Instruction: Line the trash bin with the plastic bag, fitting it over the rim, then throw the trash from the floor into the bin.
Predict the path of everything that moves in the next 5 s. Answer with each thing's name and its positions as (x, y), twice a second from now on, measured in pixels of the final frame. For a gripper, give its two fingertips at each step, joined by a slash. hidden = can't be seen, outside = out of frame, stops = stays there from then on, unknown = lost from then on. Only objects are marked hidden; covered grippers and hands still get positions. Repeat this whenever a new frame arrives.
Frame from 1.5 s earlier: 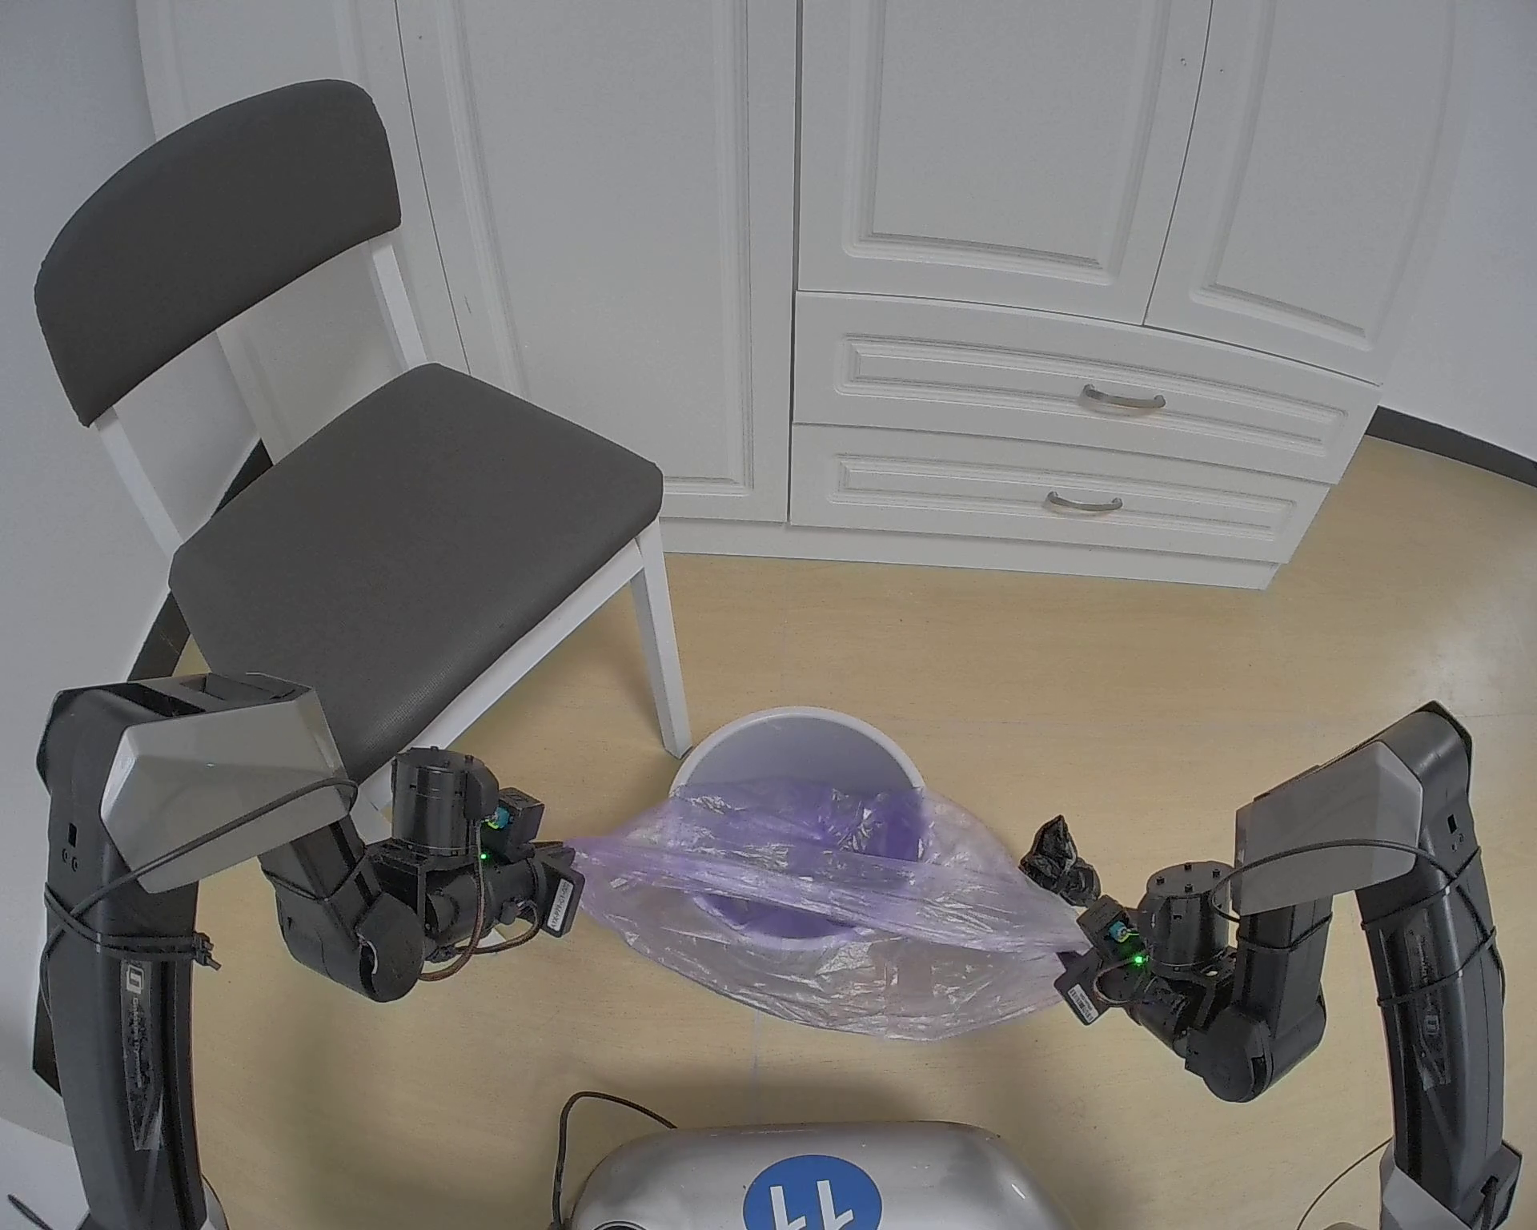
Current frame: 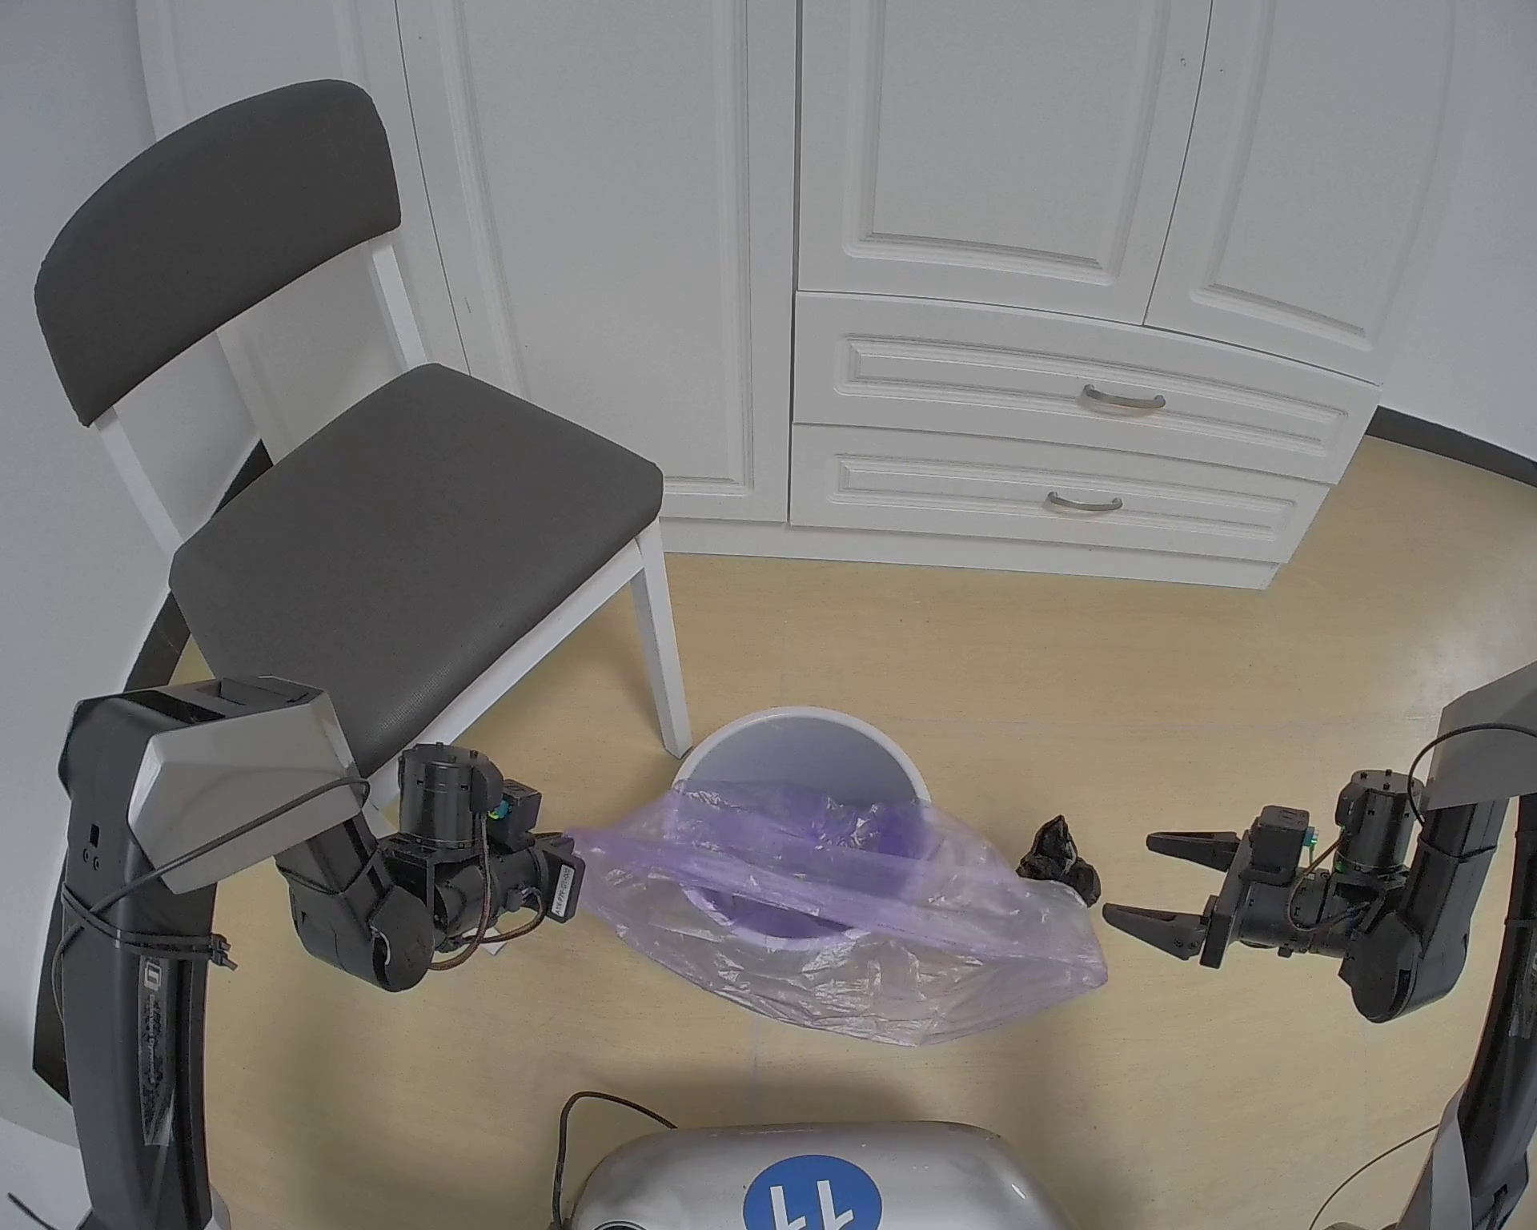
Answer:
purple plastic bag: (841, 910) (834, 908) (826, 904) (813, 900) (807, 904) (807, 906) (807, 903) (806, 898) (805, 894) (810, 877) (812, 849)
robot's left gripper: (563, 840)/(569, 842) (577, 826)/(582, 828) (595, 797)/(601, 799) (603, 768)/(610, 771) (558, 756)/(660, 794) (557, 756)/(660, 794) (557, 751)/(660, 789) (551, 740)/(655, 777) (549, 733)/(654, 771) (560, 734)/(668, 776) (563, 726)/(673, 774)
robot's right gripper: (1110, 914)/(1151, 847) (1056, 882)/(1130, 817) (851, 816)/(961, 745) (773, 885)/(862, 794) (804, 927)/(881, 833) (802, 929)/(875, 838) (844, 869)/(849, 862) (845, 833)/(849, 829) (839, 804)/(844, 800) (839, 742)/(844, 738) (824, 679)/(829, 676)

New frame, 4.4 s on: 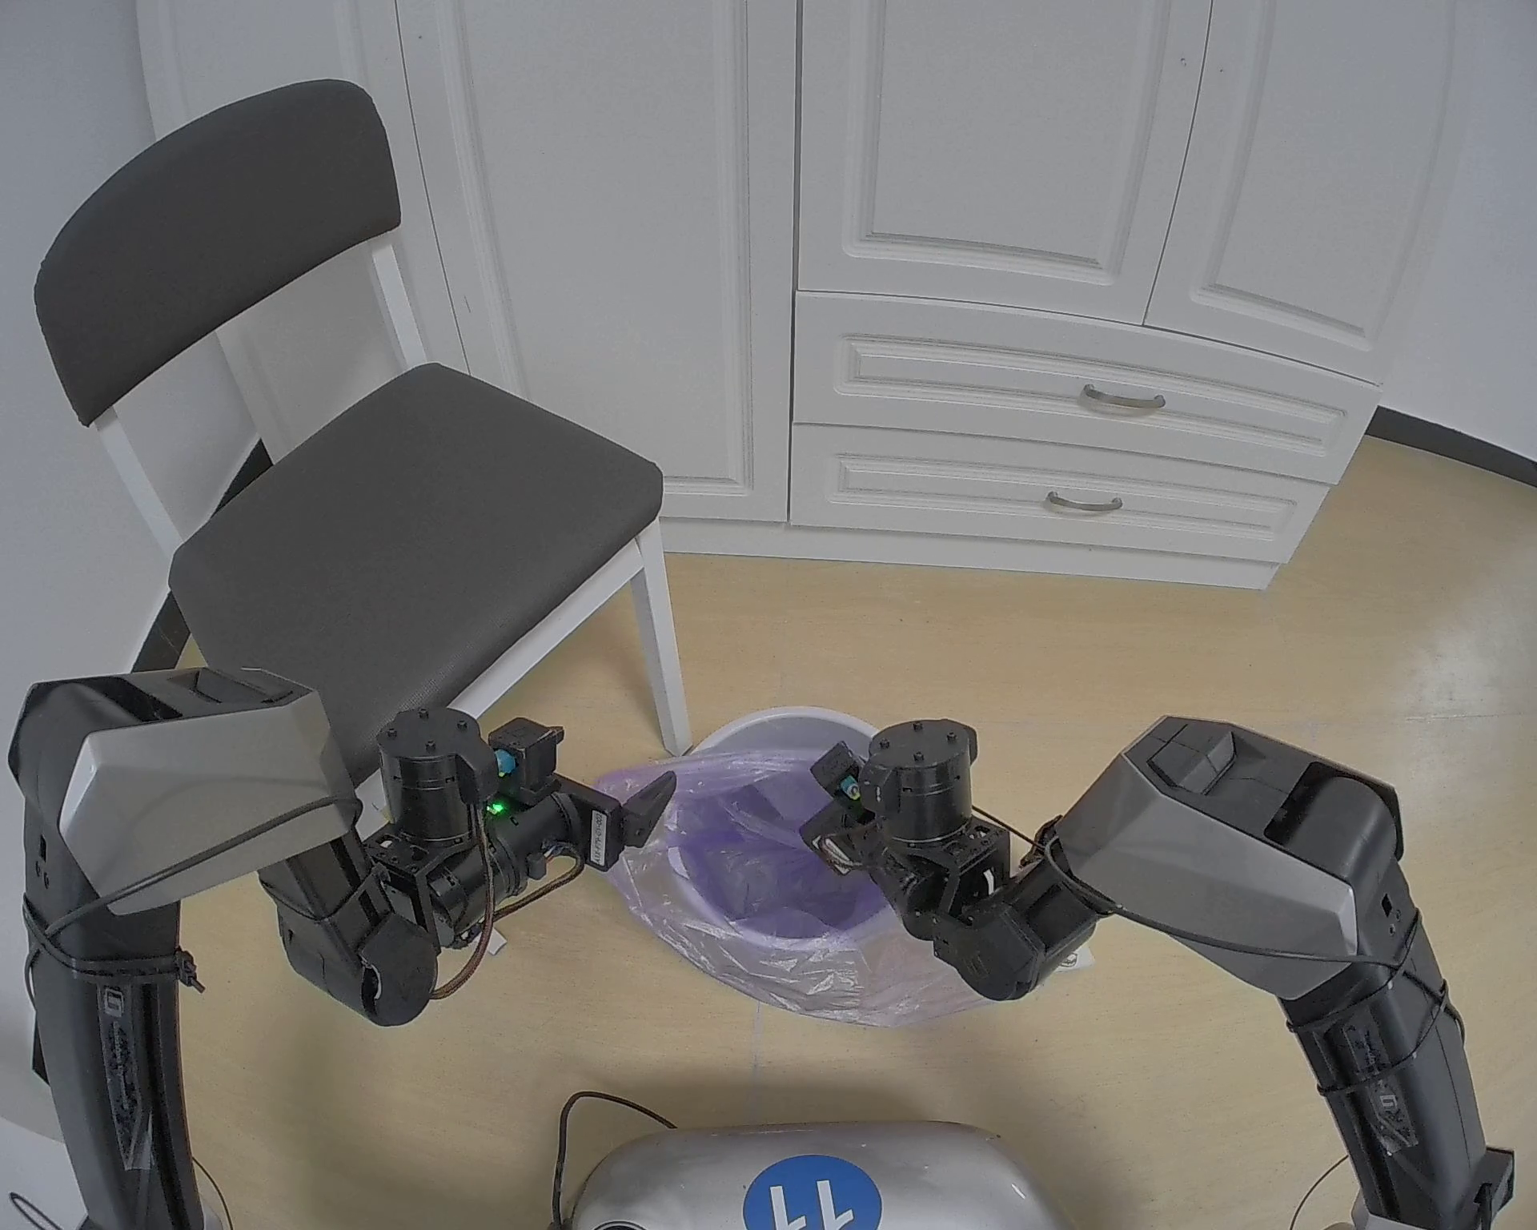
purple plastic bag: (809, 884) (812, 850) (813, 842) (814, 834) (814, 826) stops
robot's left gripper: (559, 734)/(667, 776) (563, 727)/(673, 774) (565, 727)/(675, 775) (568, 730)/(678, 778) (574, 732)/(685, 781) (574, 724)/(686, 774) (573, 726)/(684, 777) (566, 741)/(677, 798) (542, 772)/(656, 835) (503, 865)/(618, 939) (502, 837)/(625, 904)
robot's right gripper: (842, 761)/(847, 758) (826, 688)/(831, 685) (834, 687)/(839, 684) (857, 657)/(862, 655) (867, 630)/(878, 626) (805, 632)/(907, 593) (821, 753)/(915, 693) (846, 795)/(951, 726) (897, 839)/(1020, 779) (917, 856)/(1048, 805) (908, 872)/(1039, 821)

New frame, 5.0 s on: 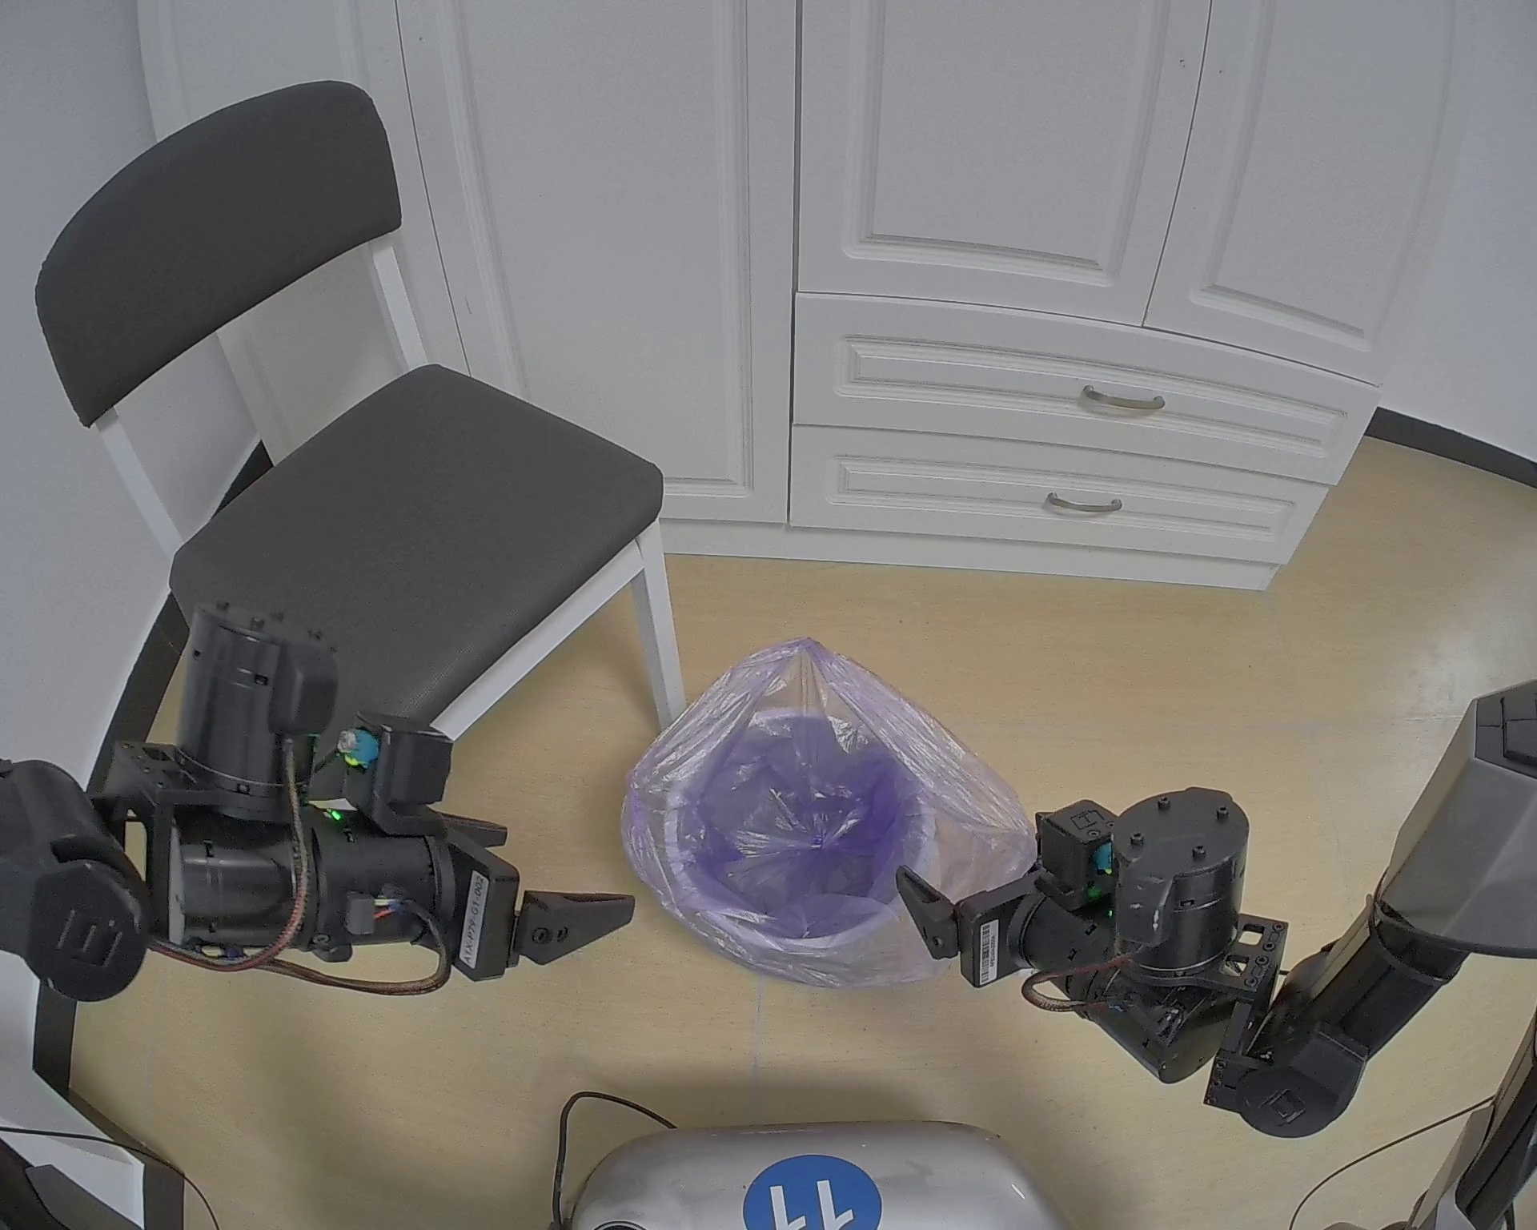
purple plastic bag: (814, 822) (814, 838) (815, 850) (816, 860) (816, 860) (814, 858) (814, 848) (814, 838) (812, 838) (804, 848) (797, 870)
white round trash bin: (800, 834) (800, 850) (801, 862) stops
robot's left gripper: (502, 837)/(625, 904) (490, 826)/(615, 891) (536, 834)/(657, 889) (588, 816)/(704, 853) (591, 807)/(698, 834) (561, 776)/(663, 794) (551, 765)/(652, 780) (543, 748)/(643, 755) (533, 748)/(631, 748) (530, 755)/(625, 753) (519, 785)/(613, 786)
robot's right gripper: (908, 872)/(1039, 821) (905, 881)/(1035, 830) (902, 885)/(1028, 837) (876, 823)/(992, 786) (914, 821)/(1020, 788) (927, 828)/(1029, 797) (955, 777)/(1055, 757) (965, 731)/(1062, 725) (959, 711)/(1052, 719) (952, 723)/(1041, 737) (951, 749)/(1039, 759)

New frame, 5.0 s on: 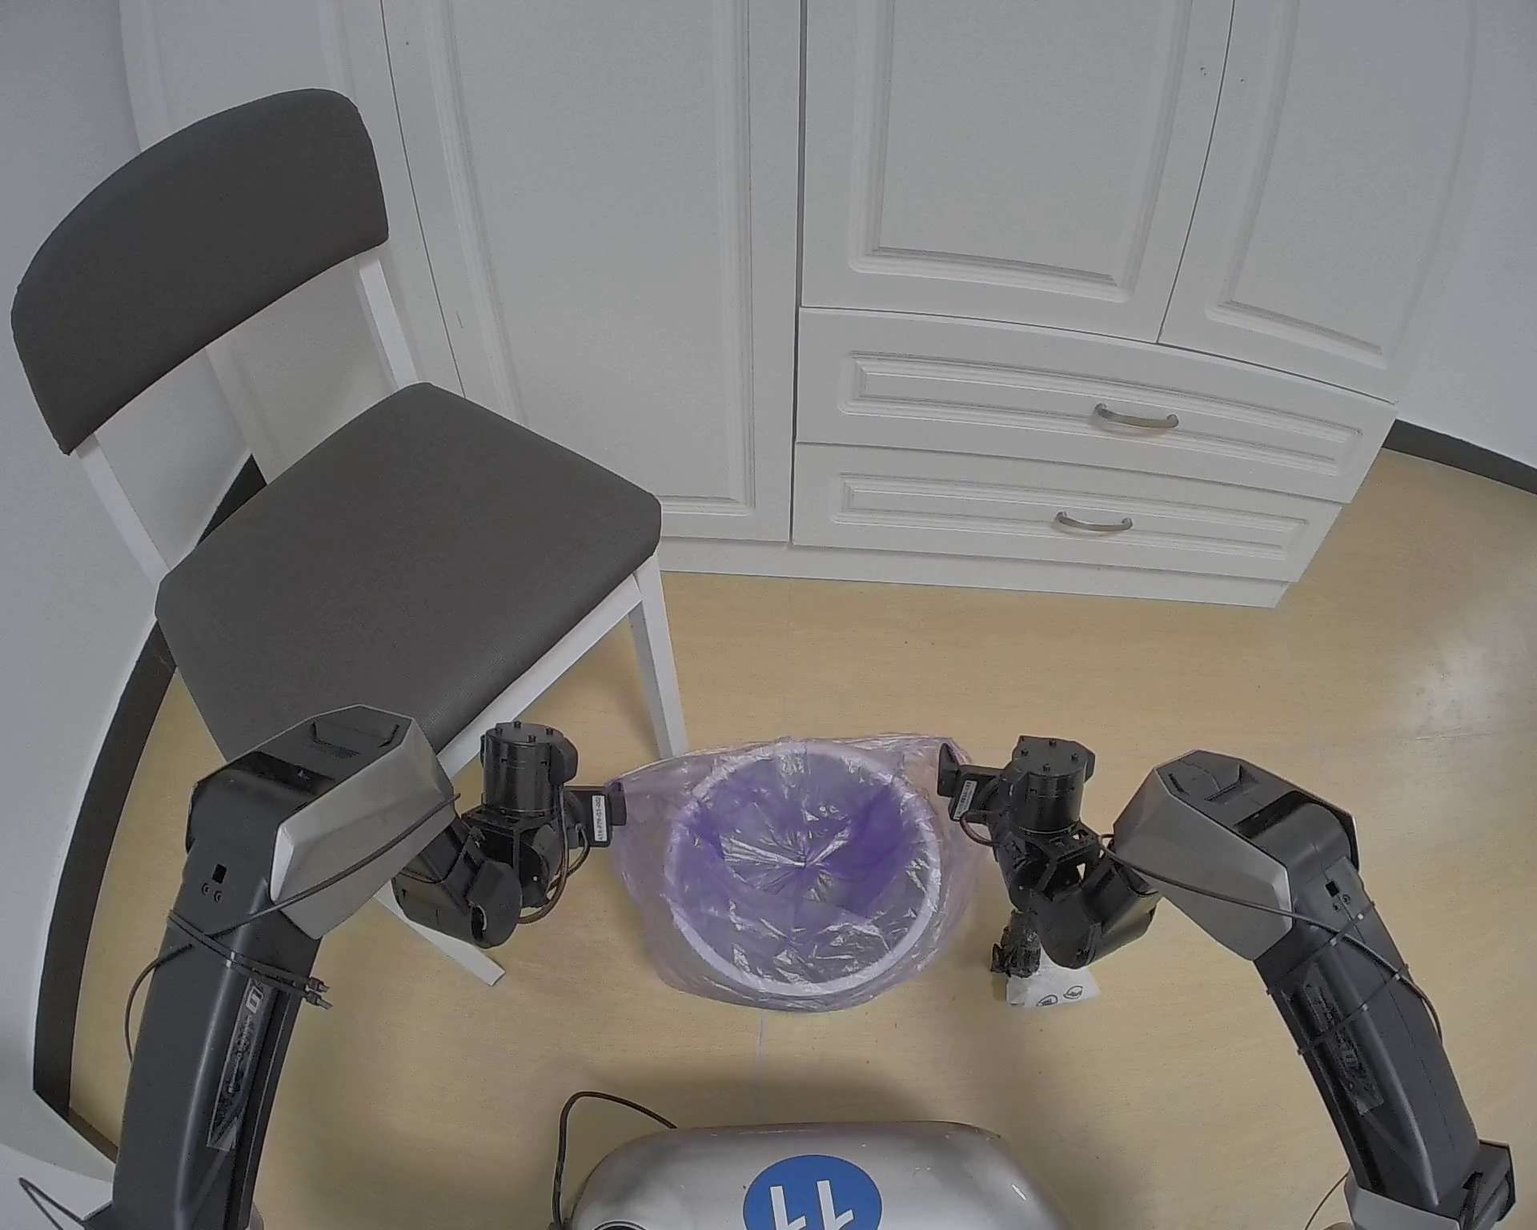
robot's left gripper: (519, 785)/(613, 786) (514, 823)/(610, 833) (515, 801)/(612, 809) (535, 815)/(633, 828) (539, 821)/(637, 834) (538, 819)/(636, 832) (548, 823)/(645, 839) (535, 789)/(624, 813) (549, 788)/(632, 817) (555, 797)/(635, 839) (555, 780)/(636, 823)
robot's right gripper: (951, 749)/(1039, 759) (960, 778)/(1051, 783) (966, 760)/(1060, 764) (983, 765)/(1075, 760) (958, 793)/(1044, 789) (925, 804)/(1008, 799) (937, 811)/(1022, 803) (961, 784)/(1048, 763) (965, 779)/(1053, 758) (967, 786)/(1053, 766) (966, 790)/(1049, 776)

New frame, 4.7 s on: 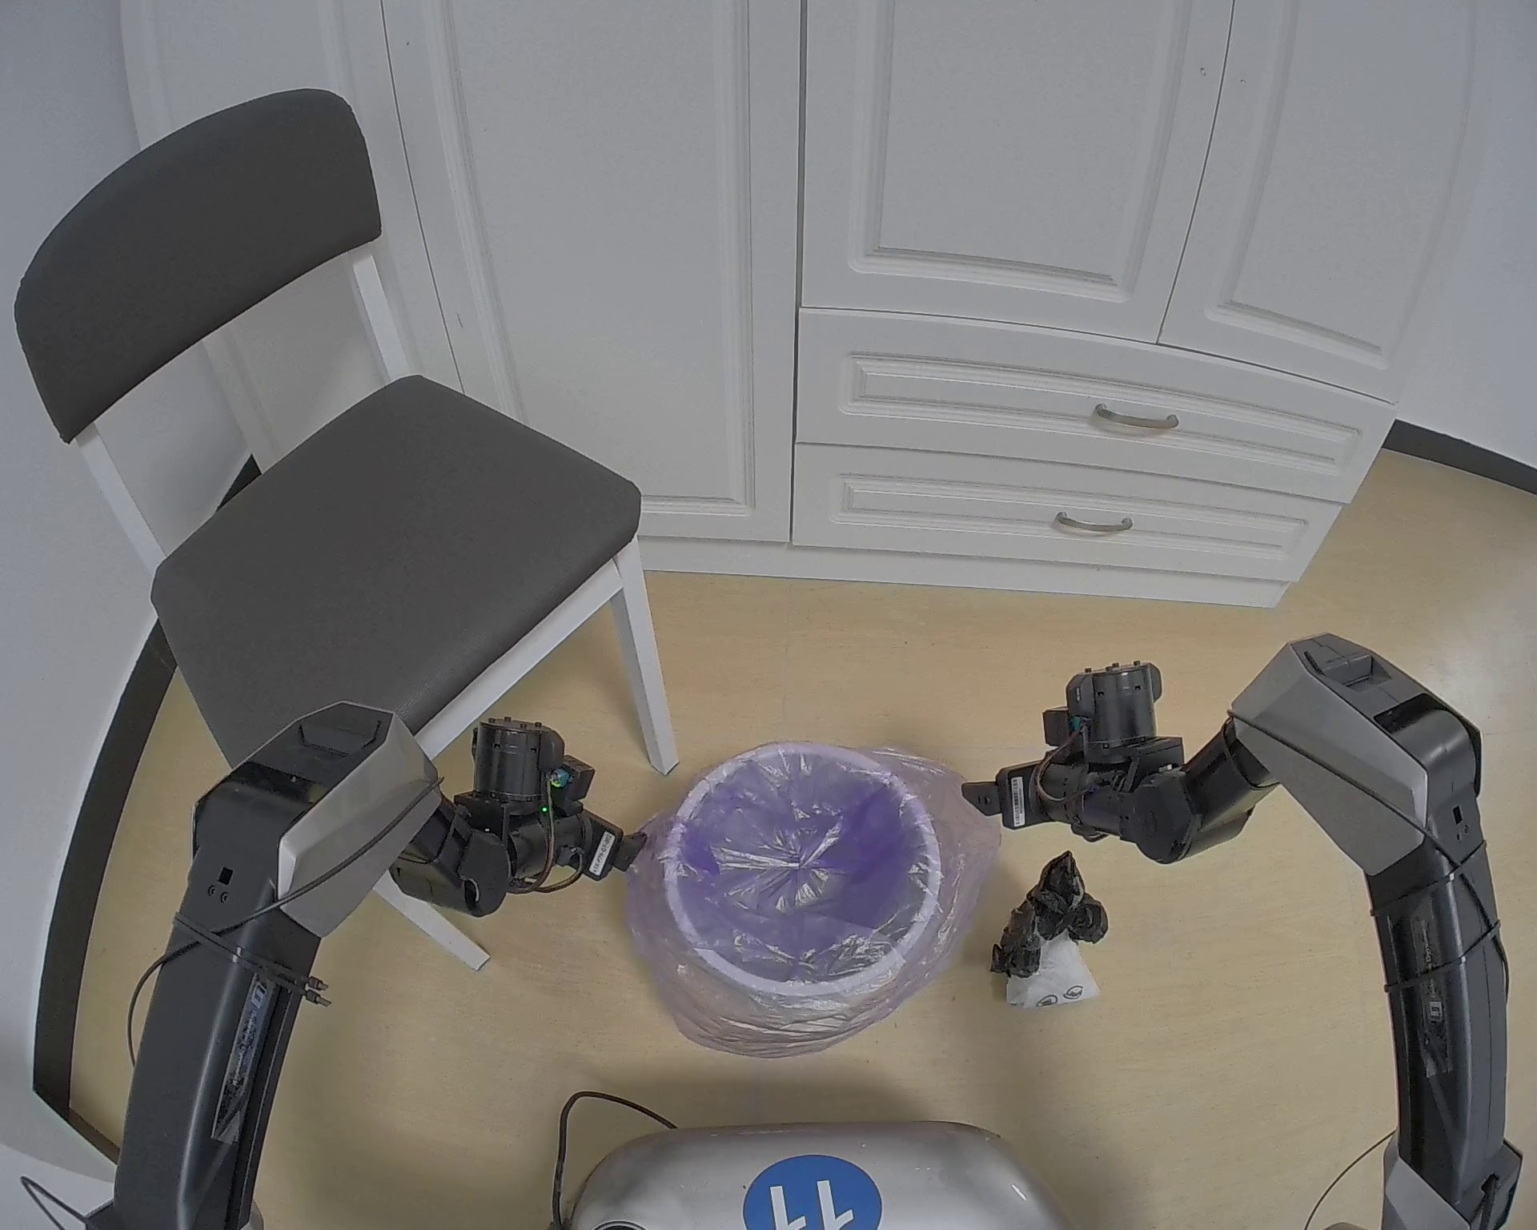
robot's left gripper: (559, 791)/(639, 835) (556, 783)/(637, 827) (573, 764)/(653, 811) (545, 757)/(630, 800) (505, 783)/(600, 824) (473, 821)/(584, 863) (414, 736)/(533, 788) (299, 649)/(416, 704) (194, 569)/(324, 648) (180, 557)/(312, 637) (148, 535)/(271, 592)
robot's right gripper: (970, 789)/(1054, 770) (961, 785)/(1043, 775) (929, 843)/(1009, 826) (951, 829)/(1031, 814) (990, 820)/(1075, 800) (903, 861)/(1004, 806) (737, 822)/(838, 753) (774, 849)/(863, 783) (813, 849)/(898, 778) (826, 849)/(907, 775) (795, 874)/(871, 793)

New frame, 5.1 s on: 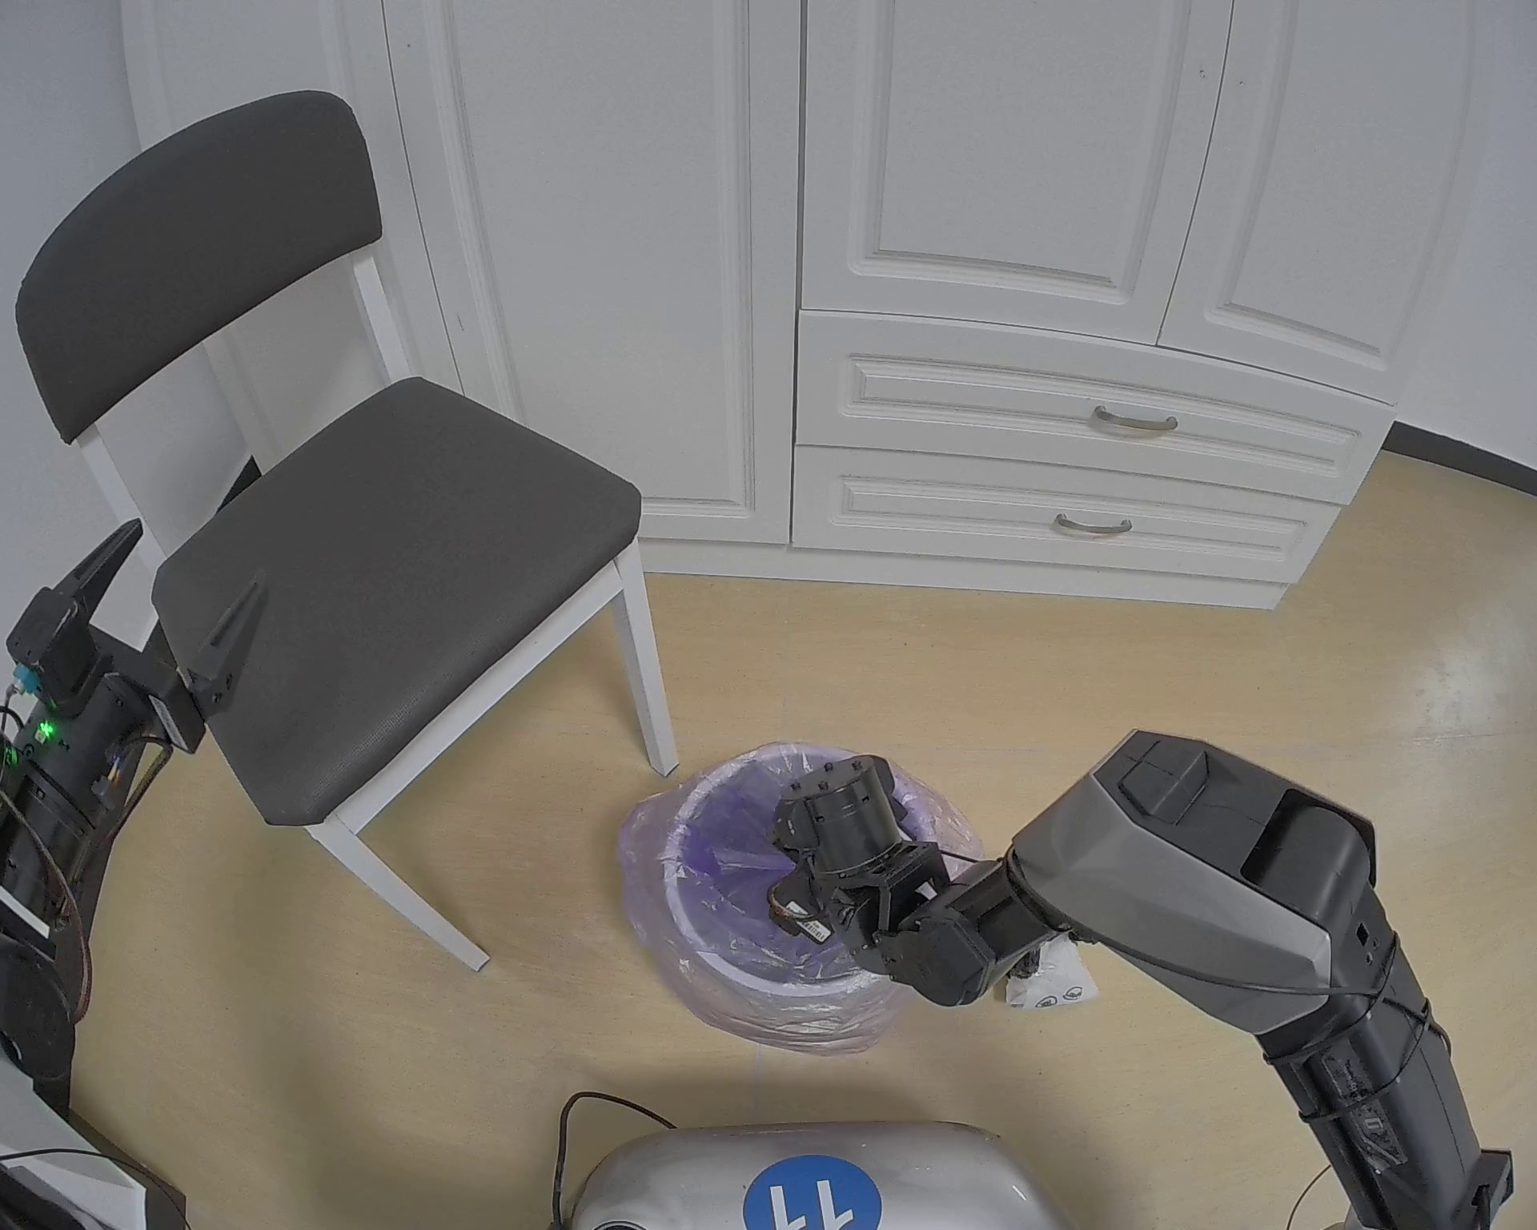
robot's left gripper: (134, 530)/(253, 578) (110, 528)/(221, 559) (108, 532)/(218, 563) (110, 534)/(219, 564) (111, 534)/(220, 566) (104, 531)/(212, 564) (103, 530)/(211, 563) (103, 533)/(211, 566) (105, 532)/(212, 565) (96, 526)/(202, 554) (83, 518)/(187, 544)
robot's right gripper: (787, 882)/(861, 800) (749, 945)/(819, 851) (726, 983)/(793, 882) (775, 890)/(850, 800) (740, 930)/(805, 841) (709, 973)/(771, 881) (704, 969)/(767, 876) (718, 976)/(779, 886) (719, 970)/(780, 880) (692, 968)/(759, 865) (763, 853)/(838, 766)

